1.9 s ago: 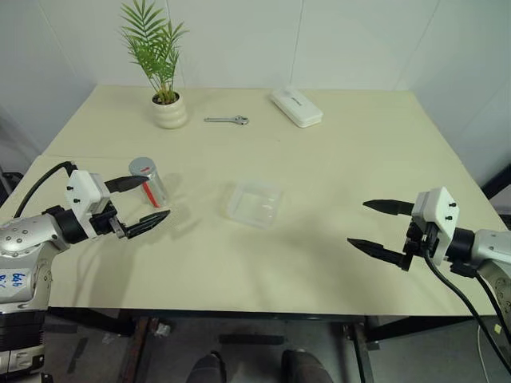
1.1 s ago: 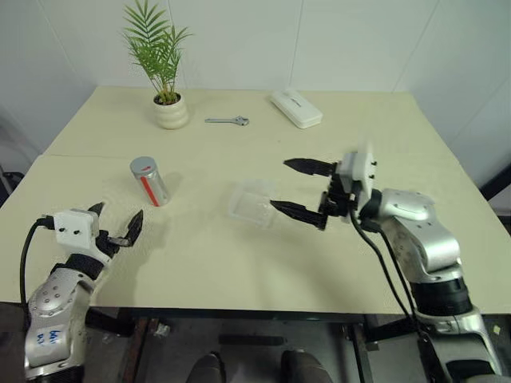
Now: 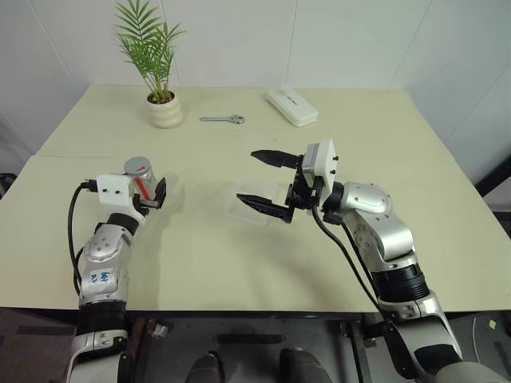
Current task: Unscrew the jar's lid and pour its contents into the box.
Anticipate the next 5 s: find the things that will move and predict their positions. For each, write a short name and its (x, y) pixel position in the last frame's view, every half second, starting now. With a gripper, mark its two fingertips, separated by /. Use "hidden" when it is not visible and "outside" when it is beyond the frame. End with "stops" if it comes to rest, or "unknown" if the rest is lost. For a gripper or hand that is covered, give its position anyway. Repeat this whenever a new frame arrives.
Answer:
silver jar with red stripe: (147, 184) (147, 184) (151, 178) (169, 169) (215, 201) (218, 199) (220, 199) (227, 213) (230, 220) (226, 213) (225, 211)
gray lid with red arrow: (140, 167) (140, 167) (145, 161) (161, 149) (212, 178) (215, 176) (217, 176) (225, 191) (229, 198) (224, 192) (223, 190)
left gripper: (128, 174)/(165, 177) (131, 173)/(167, 177) (139, 168)/(167, 168) (160, 158)/(186, 162) (222, 185)/(232, 203) (224, 183)/(236, 201) (227, 183)/(239, 201) (237, 198)/(246, 220) (242, 206)/(248, 229) (238, 200)/(244, 222) (237, 197)/(244, 219)
right gripper: (250, 154)/(236, 195) (252, 155)/(237, 195) (255, 156)/(238, 194) (245, 156)/(226, 189) (210, 153)/(189, 184) (212, 155)/(193, 182) (210, 159)/(196, 183) (210, 178)/(210, 205) (210, 185)/(216, 217) (208, 175)/(209, 212) (201, 168)/(199, 208)

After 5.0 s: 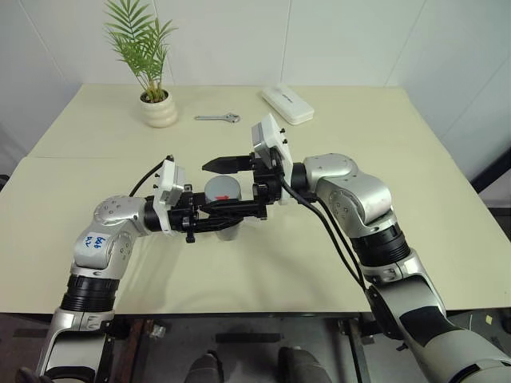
right gripper: (201, 168)/(199, 208) (200, 165)/(196, 206) (260, 147)/(255, 179) (236, 145)/(235, 183) (212, 156)/(210, 196) (199, 159)/(197, 200) (225, 146)/(221, 182) (230, 141)/(228, 175) (216, 151)/(214, 188) (204, 163)/(201, 203) (202, 165)/(201, 193)

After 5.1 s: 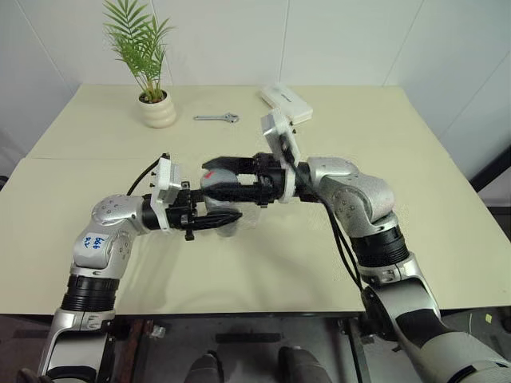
silver jar with red stripe: (223, 207) (219, 212) (219, 201) (224, 188) (200, 162) (216, 158) (231, 155) (213, 145) (150, 151) (89, 175) (76, 186)
gray lid with red arrow: (219, 181) (294, 160) (327, 197) (335, 206) (335, 206) hidden hidden hidden hidden (335, 206) (335, 206)
small brown pellet: hidden hidden hidden hidden hidden hidden (249, 190) (259, 212) (251, 210) (244, 209) (244, 209)
left gripper: (236, 194)/(243, 215) (231, 200)/(238, 220) (232, 190)/(238, 208) (235, 176)/(243, 192) (212, 153)/(217, 169) (226, 150)/(233, 161) (239, 147)/(249, 153) (218, 140)/(232, 143) (147, 147)/(166, 149) (75, 164)/(101, 167) (60, 170)/(99, 170)
right gripper: (201, 165)/(201, 191) (287, 144)/(274, 163) (325, 184)/(309, 195) (342, 185)/(318, 199) (287, 176)/(273, 213) (289, 175)/(273, 207) (292, 173)/(274, 201) (292, 173)/(273, 199) (292, 176)/(274, 203) (294, 180)/(278, 209) (293, 180)/(278, 211)

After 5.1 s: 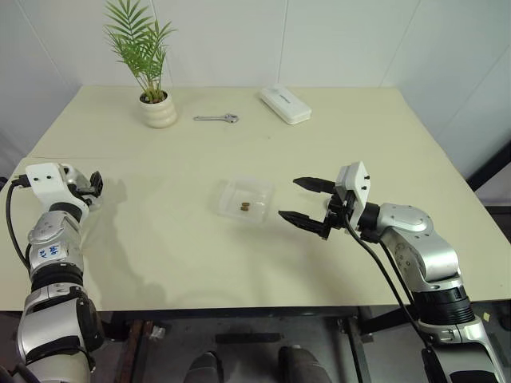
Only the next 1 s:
left gripper: (57, 172)/(98, 171) (37, 184)/(78, 183) (38, 203)/(84, 203)
right gripper: (292, 180)/(278, 211) (284, 181)/(273, 216) (275, 174)/(269, 216)

